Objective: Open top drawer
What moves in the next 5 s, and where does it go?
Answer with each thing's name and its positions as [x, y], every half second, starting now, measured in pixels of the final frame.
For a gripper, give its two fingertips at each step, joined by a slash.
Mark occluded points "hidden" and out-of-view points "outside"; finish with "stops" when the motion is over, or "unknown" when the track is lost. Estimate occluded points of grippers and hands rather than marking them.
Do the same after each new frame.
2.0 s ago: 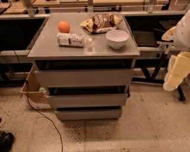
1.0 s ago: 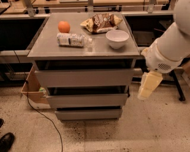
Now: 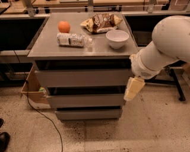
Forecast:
gray top drawer: [85, 74] [85, 74] [85, 74] [85, 74] [85, 74] [85, 74] [85, 74] [84, 75] [84, 77] [84, 77] [85, 78]
robot gripper: [125, 97]/[127, 100] [113, 96]/[115, 99] [105, 96]/[107, 98] [100, 95]/[102, 98] [98, 93]/[100, 95] [96, 89]/[98, 91] [96, 83]/[98, 85] [97, 81]/[99, 83] [97, 82]/[99, 84] [97, 82]/[100, 84] [99, 84]/[101, 86]

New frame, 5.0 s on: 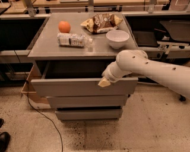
gray top drawer: [85, 78] [85, 78] [85, 78] [85, 78] [85, 78] [85, 78] [85, 78] [84, 79] [84, 80] [84, 81] [84, 83]
robot gripper: [99, 84]/[101, 86] [104, 83]/[106, 85] [109, 81]/[111, 84] [111, 79]/[114, 81] [105, 76]/[108, 78] [100, 74]/[102, 76] [96, 72]/[99, 74] [96, 75]/[99, 77] [97, 77]/[99, 80] [98, 80]/[101, 83] [99, 83]/[102, 86]

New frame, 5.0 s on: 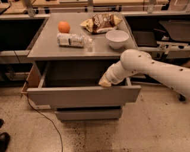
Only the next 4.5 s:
gray top drawer: [84, 83] [84, 83] [84, 86] [84, 87] [84, 89] [84, 91] [84, 94] stops
robot gripper: [99, 83]/[102, 86] [100, 84]/[103, 87] [103, 89]/[106, 91] [103, 93]/[106, 95] [104, 96]/[107, 98] [106, 100]/[109, 102] [110, 105]/[113, 107] [112, 102]/[115, 104] [115, 93]/[118, 95] [117, 88]/[120, 90]

